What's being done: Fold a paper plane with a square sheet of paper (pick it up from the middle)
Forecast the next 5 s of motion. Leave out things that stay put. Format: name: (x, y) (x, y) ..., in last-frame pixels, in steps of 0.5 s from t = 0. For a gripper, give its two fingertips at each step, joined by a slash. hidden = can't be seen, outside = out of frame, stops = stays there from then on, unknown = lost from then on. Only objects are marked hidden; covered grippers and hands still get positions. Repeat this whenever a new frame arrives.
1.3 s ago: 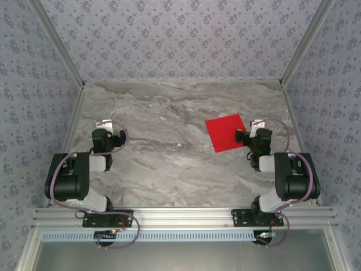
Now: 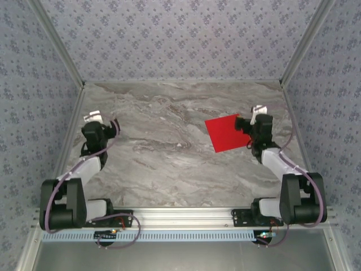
red square paper sheet: (227, 133) (221, 137) (214, 141) (208, 145) (207, 150) stops
robot's left gripper: (92, 126)/(112, 120) (92, 119)/(111, 110) (97, 123)/(115, 114) (102, 125)/(119, 116) (114, 126)/(129, 117) (125, 131)/(139, 122) (127, 133)/(141, 124) (128, 133)/(142, 124) (129, 133)/(143, 124) stops
robot's right gripper: (240, 118)/(260, 119) (205, 118)/(222, 124) (213, 124)/(229, 133) (191, 142)/(208, 146) (196, 131)/(215, 133) (198, 146)/(217, 143) (198, 149)/(216, 146) (201, 149)/(216, 147) (202, 147)/(218, 145) (197, 152)/(215, 148) (201, 151)/(216, 148)

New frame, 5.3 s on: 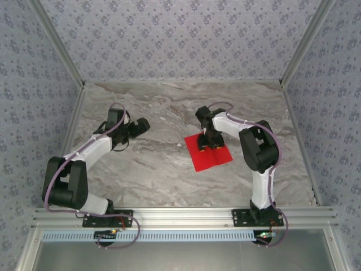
red square paper sheet: (208, 150) (199, 144) (190, 139) (182, 133) (186, 136) (190, 139) (194, 142) stops
robot's left gripper: (132, 135)/(147, 126) (148, 138)/(161, 129) (164, 138)/(171, 127) (173, 132)/(175, 127) (175, 129)/(175, 129) (188, 128)/(188, 128) (190, 135)/(190, 135) (188, 140)/(188, 140) (182, 136)/(186, 133) (172, 135)/(180, 130) (174, 135)/(182, 131)
robot's right gripper: (203, 150)/(216, 148) (205, 146)/(210, 147) (187, 131)/(190, 134) (186, 131)/(188, 134) (187, 132)/(192, 139) (202, 130)/(212, 138) (198, 140)/(208, 147) (197, 143)/(204, 147) (199, 144)/(205, 147) stops

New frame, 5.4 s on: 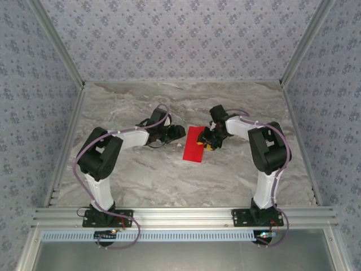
robot's left gripper: (178, 137)/(185, 134) (179, 136)/(185, 133) (184, 139)/(188, 137) (192, 139)/(193, 139) (191, 143)/(192, 143) (191, 144)/(191, 144) stops
robot's right gripper: (199, 146)/(205, 149) (199, 146)/(205, 150) (199, 146)/(205, 150) (199, 147)/(205, 150) (199, 147)/(205, 150) (198, 145)/(205, 148) (205, 139)/(206, 139) (196, 141)/(196, 141) (200, 143)/(200, 143) (204, 140)/(204, 140) (202, 138)/(202, 138)

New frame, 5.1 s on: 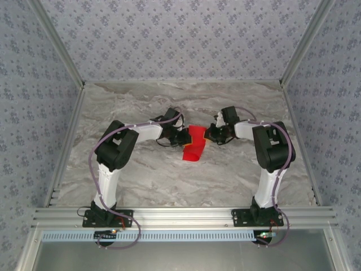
red square paper sheet: (195, 143) (195, 143) (195, 143) (195, 144) (195, 144) (195, 144) (195, 144) (195, 144) (193, 144) (187, 144) (186, 144)
robot's left gripper: (190, 145)/(190, 145) (189, 145)/(190, 145) (189, 145)/(190, 145) (189, 145)/(190, 145) (189, 145)/(190, 145) (189, 145)/(190, 145) (189, 145)/(190, 145) (189, 145)/(190, 145) (189, 144)/(190, 144) (181, 141)/(181, 141) (181, 141)/(182, 141)
robot's right gripper: (204, 137)/(204, 137) (197, 131)/(197, 131) (212, 125)/(212, 125) (198, 141)/(198, 141) (198, 150)/(198, 150) (202, 149)/(202, 149) (196, 155)/(196, 155) (196, 157)/(196, 157) (205, 159)/(205, 159) (198, 129)/(198, 129) (196, 132)/(196, 132)

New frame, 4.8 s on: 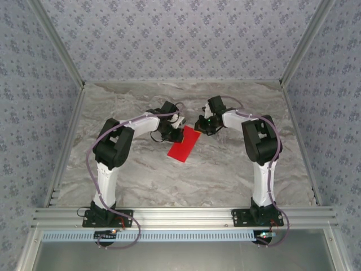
red square paper sheet: (184, 144) (190, 143) (193, 144) (193, 144) (192, 145) (192, 145) (192, 146) (192, 146) (190, 145) stops
robot's left gripper: (181, 142)/(181, 142) (183, 135)/(185, 134) (189, 152)/(190, 152) (191, 150)/(191, 150) (191, 151)/(192, 151) (191, 151)/(192, 151) (191, 153)/(191, 153) (190, 153)/(190, 153) (188, 153)/(188, 153) (180, 150)/(181, 150) (184, 148)/(184, 147)
robot's right gripper: (195, 130)/(195, 130) (206, 139)/(206, 139) (204, 141)/(204, 141) (195, 148)/(195, 148) (195, 149)/(195, 149) (195, 150)/(195, 150) (194, 151)/(194, 151) (202, 149)/(202, 149) (221, 144)/(221, 144) (197, 147)/(197, 147) (196, 148)/(196, 148)

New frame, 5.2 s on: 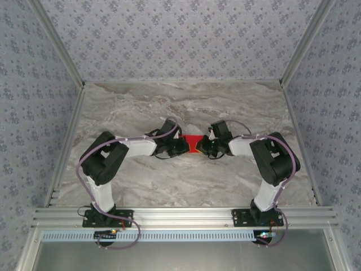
robot's left gripper: (188, 150)/(188, 150) (187, 150)/(187, 150) (175, 150)/(175, 150) (164, 149)/(164, 149) (141, 132)/(151, 125) (129, 138)/(146, 129) (137, 139)/(153, 130) (151, 143)/(167, 135) (163, 149)/(176, 143) (172, 156)/(180, 152) (176, 155)/(183, 152)
robot's right gripper: (196, 149)/(196, 149) (197, 149)/(197, 149) (198, 149)/(198, 149) (199, 148)/(199, 148) (183, 134)/(187, 135) (168, 142)/(172, 142) (187, 158)/(193, 156) (201, 143)/(208, 145) (193, 132)/(199, 133) (186, 139)/(193, 140) (189, 142)/(194, 143)

